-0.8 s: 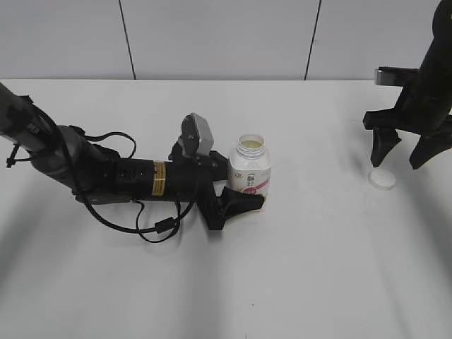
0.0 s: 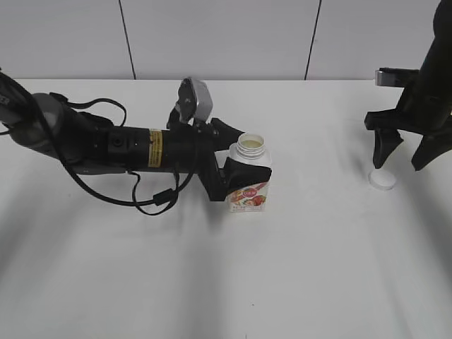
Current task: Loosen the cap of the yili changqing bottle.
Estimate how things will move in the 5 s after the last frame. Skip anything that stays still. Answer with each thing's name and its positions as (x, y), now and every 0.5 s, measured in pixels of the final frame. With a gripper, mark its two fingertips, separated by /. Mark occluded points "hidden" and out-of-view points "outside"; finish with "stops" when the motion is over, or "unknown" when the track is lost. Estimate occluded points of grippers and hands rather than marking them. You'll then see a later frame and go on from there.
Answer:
robot's left gripper: (260, 150)/(269, 173) (261, 101)/(271, 127) (135, 47)/(161, 71) (83, 82)/(120, 88) (36, 92)/(75, 93) (19, 106)/(60, 110) outside outside stops
robot's right gripper: (378, 165)/(413, 167) (383, 117)/(419, 118) (376, 70)/(411, 74) (380, 62)/(416, 65) (407, 30)/(446, 32) (432, 69)/outside outside outside stops

